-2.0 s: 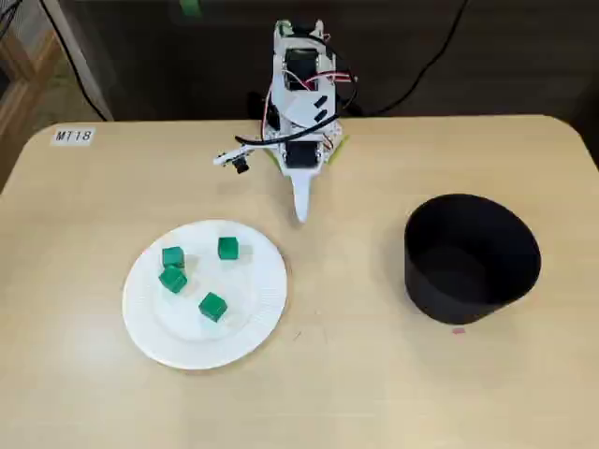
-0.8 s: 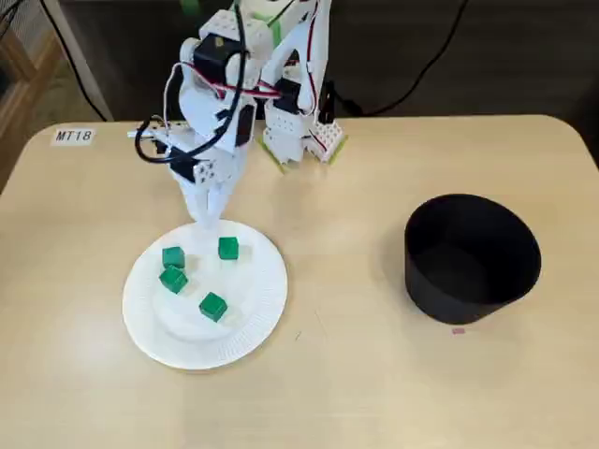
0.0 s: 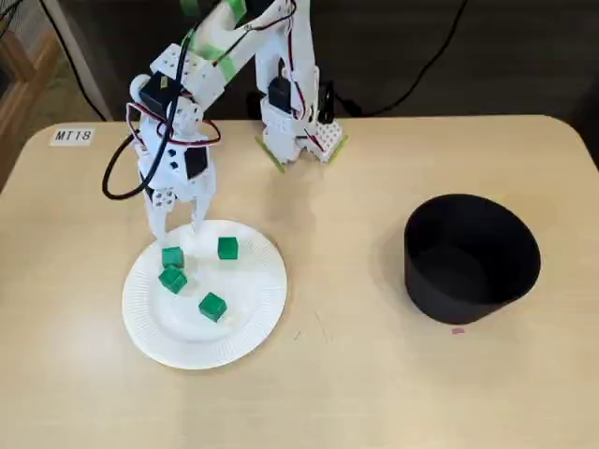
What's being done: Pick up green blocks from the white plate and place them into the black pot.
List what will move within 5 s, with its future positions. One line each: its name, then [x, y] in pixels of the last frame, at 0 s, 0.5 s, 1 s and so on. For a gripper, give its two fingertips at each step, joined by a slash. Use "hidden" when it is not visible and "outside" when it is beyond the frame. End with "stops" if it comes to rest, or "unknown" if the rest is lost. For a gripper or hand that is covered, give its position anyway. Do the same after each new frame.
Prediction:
green block: [173, 258] [173, 258] [164, 266] [188, 260] [354, 239] [451, 233] [469, 255] [466, 289] [465, 303] stops
gripper: [192, 230]/[164, 240] [188, 245]/[158, 256] [178, 266]/[163, 270] [152, 265]/[137, 269] [310, 257]/[306, 256] [466, 239]/[481, 238] [463, 238]/[481, 242] [454, 230]/[490, 236] [273, 253]/[273, 253] [193, 253]/[161, 288] [186, 268]/[154, 301]

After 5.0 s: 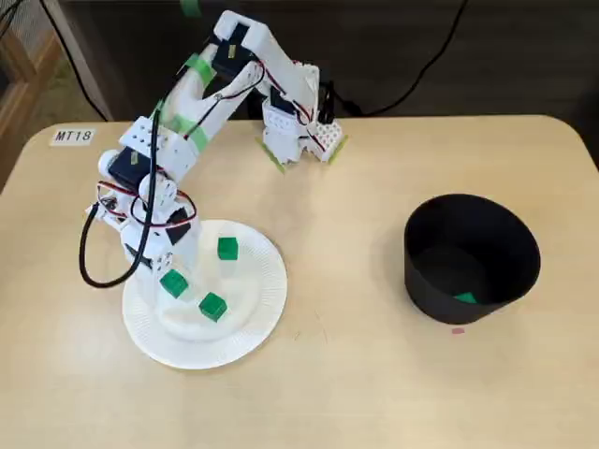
green block: [174, 283] [171, 289] [327, 241] [448, 214] [456, 238] [464, 261] [456, 251] stops
gripper: [186, 268]/[154, 301] [181, 285]/[171, 295] [223, 255]/[214, 256] [498, 201]/[515, 203] [476, 224]/[492, 230] [470, 225]/[524, 243] [417, 256]/[417, 256] [274, 275]/[274, 275] [219, 269]/[212, 274] [222, 276]/[187, 310] [223, 293]/[201, 318]

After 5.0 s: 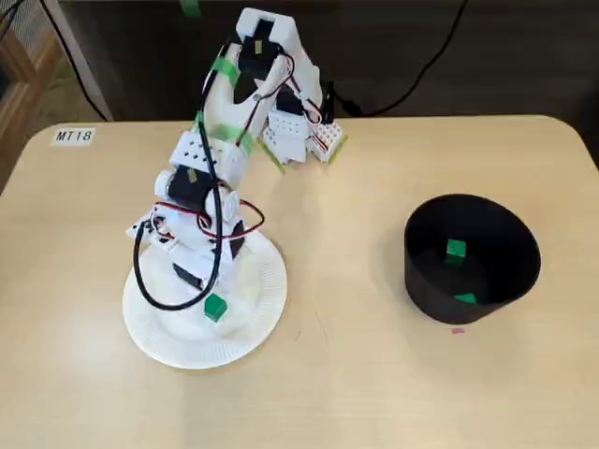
green block: [212, 307] [211, 313] [395, 207] [445, 210] [461, 242] [475, 259] stops
gripper: [223, 293]/[201, 318] [212, 311]/[202, 322] [347, 228]/[346, 222] [486, 230]/[500, 229] [463, 226]/[478, 228] [473, 227]/[532, 229] [283, 223]/[283, 223] [239, 211]/[239, 213] [235, 221]/[231, 265] [230, 222]/[223, 272] [232, 235]/[225, 273]

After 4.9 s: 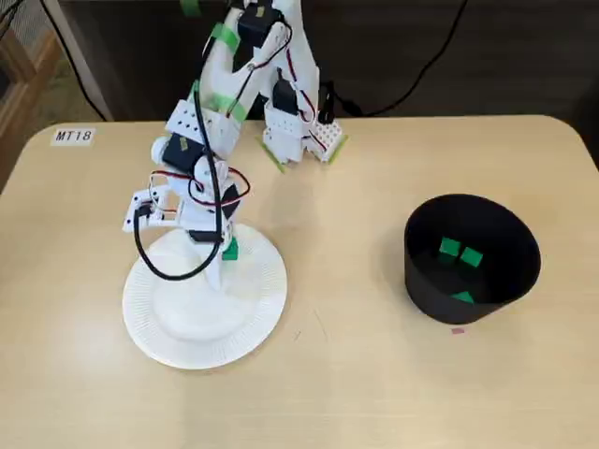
green block: [227, 248] [219, 256] [333, 246] [448, 235] [490, 221] [459, 251] [438, 272] [435, 268] stops
gripper: [232, 232]/[225, 279] [222, 244]/[219, 256] [254, 231]/[249, 227] [499, 228]/[518, 226] [485, 218]/[503, 222] [478, 217]/[547, 231] [456, 195]/[457, 195] [340, 131]/[340, 131] [323, 217]/[323, 217] [306, 228]/[306, 228] [306, 228]/[306, 228]

